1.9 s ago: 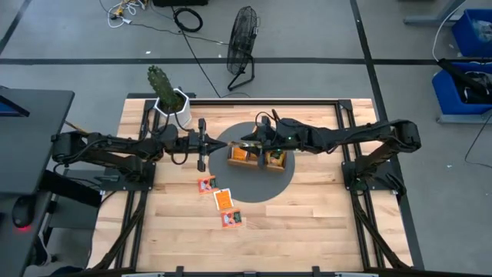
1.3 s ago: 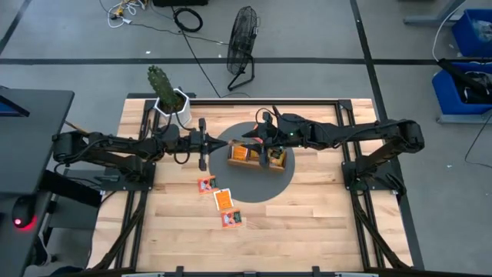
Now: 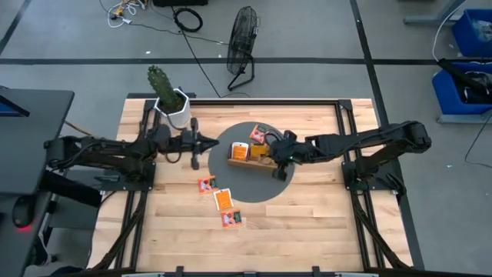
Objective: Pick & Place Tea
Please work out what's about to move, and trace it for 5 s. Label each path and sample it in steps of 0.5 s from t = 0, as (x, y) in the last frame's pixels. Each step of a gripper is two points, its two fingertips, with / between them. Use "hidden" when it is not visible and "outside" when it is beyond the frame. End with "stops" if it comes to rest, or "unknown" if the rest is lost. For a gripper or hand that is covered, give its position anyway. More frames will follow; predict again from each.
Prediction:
robot's left gripper: (220, 142)/(220, 143) (204, 145)/(204, 146) (205, 146)/(205, 147) (205, 147)/(205, 148) (206, 151)/(206, 152) (204, 159)/(204, 163) (197, 168)/(200, 176) (198, 174)/(201, 181) (196, 186)/(198, 192) (197, 188)/(197, 189) (207, 183)/(207, 183)
robot's right gripper: (269, 156)/(269, 156) (280, 155)/(280, 155) (281, 158)/(281, 158) (278, 158)/(279, 157) (276, 160)/(281, 151) (275, 157)/(281, 147) (272, 153)/(277, 144) stops

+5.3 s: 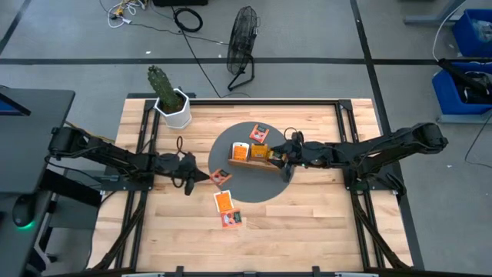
red tea packet: (221, 177) (228, 170) (229, 169) (230, 167) (234, 164) (254, 142) (258, 138) (259, 145) (259, 151) stops
robot's left gripper: (209, 178)/(209, 178) (216, 172)/(216, 172) (220, 170)/(220, 170) stops
robot's right gripper: (267, 159)/(270, 149) (256, 162)/(259, 152) (238, 169)/(240, 157) (231, 168)/(232, 161) (236, 165)/(236, 165) (256, 152)/(256, 152) (260, 149)/(260, 149) (260, 154)/(260, 154) (260, 149)/(261, 146) (250, 168)/(251, 158) (237, 191)/(236, 182)

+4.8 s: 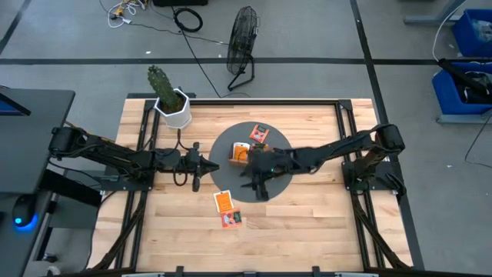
orange and white tea packet: (224, 202) (224, 202) (224, 202) (224, 202) (225, 201) (225, 200) (232, 173) (238, 152) stops
robot's left gripper: (219, 166)/(219, 168) (218, 169)/(218, 170) (216, 180)/(216, 184) (224, 188)/(223, 196) (227, 192)/(227, 197) (228, 191)/(228, 191) (230, 164)/(230, 164) (237, 146)/(237, 146) (240, 153)/(240, 153) (240, 152)/(240, 157) (237, 141)/(238, 150)
robot's right gripper: (242, 186)/(241, 176) (233, 193)/(232, 186) (239, 193)/(238, 186) (243, 193)/(242, 186) (244, 196)/(243, 189) (245, 195)/(244, 189) (247, 194)/(247, 189) (252, 193)/(253, 188) stops

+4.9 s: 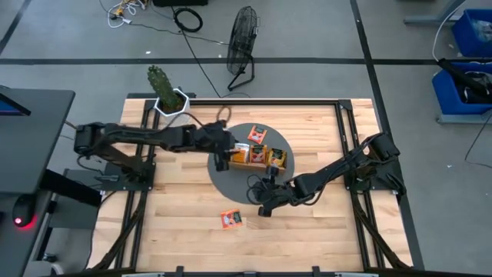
red tea packet: (231, 219) (231, 219) (231, 219) (231, 219) (230, 219) (232, 222) (234, 224) (237, 227) (238, 227) (239, 225) (241, 222)
robot's left gripper: (239, 143)/(239, 152) (223, 151)/(225, 159) (219, 167)/(219, 175) (219, 167)/(219, 175) (219, 169)/(219, 176) (219, 168)/(219, 176) (219, 169)/(219, 176) (221, 185)/(220, 192) (230, 201)/(229, 208) (236, 216)/(234, 223) (235, 221)/(235, 221)
robot's right gripper: (253, 191)/(254, 186) (249, 201)/(250, 196) (243, 212)/(243, 206) (239, 218)/(238, 205) (236, 217)/(236, 205) (238, 213)/(238, 212) (239, 217)/(239, 217) (240, 217)/(240, 217) (240, 217)/(240, 217) stops

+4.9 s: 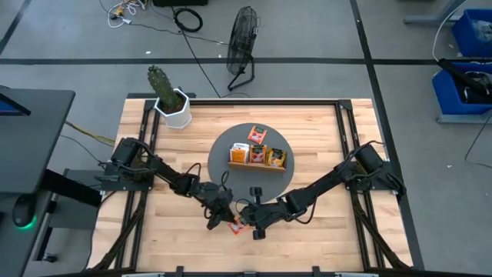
red tea packet: (239, 225) (248, 210) (253, 204) (257, 200) (261, 192) (261, 164) (259, 144) (258, 144) (259, 150) stops
robot's left gripper: (235, 221)/(235, 222) (242, 208)/(242, 208) (247, 204)/(247, 204) (249, 201)/(249, 201) (248, 196)/(248, 199) (237, 181)/(237, 185) (217, 168)/(218, 172) (216, 164)/(217, 168) (216, 161)/(217, 165) (216, 152)/(217, 156) (213, 139)/(215, 142)
robot's right gripper: (240, 214)/(240, 214) (246, 204)/(246, 199) (255, 202)/(257, 190) (255, 202)/(256, 195) (257, 194)/(257, 194) (262, 167)/(262, 167) (261, 150)/(261, 150) (260, 153)/(260, 153) (261, 154)/(261, 153) (259, 145)/(259, 137) (260, 118)/(262, 112)

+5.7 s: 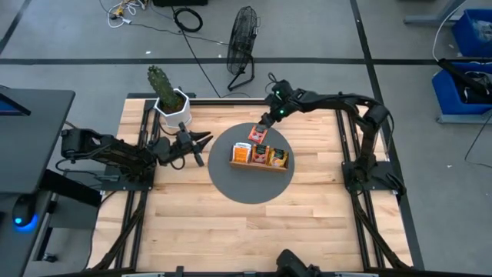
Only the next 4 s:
robot's right gripper: (259, 124)/(262, 121) (259, 130)/(263, 127) (260, 130)/(264, 125) (261, 131)/(263, 125) (259, 126)/(259, 126) (258, 134)/(259, 130) (255, 138)/(257, 129) (257, 137)/(257, 136) (256, 127)/(256, 127)

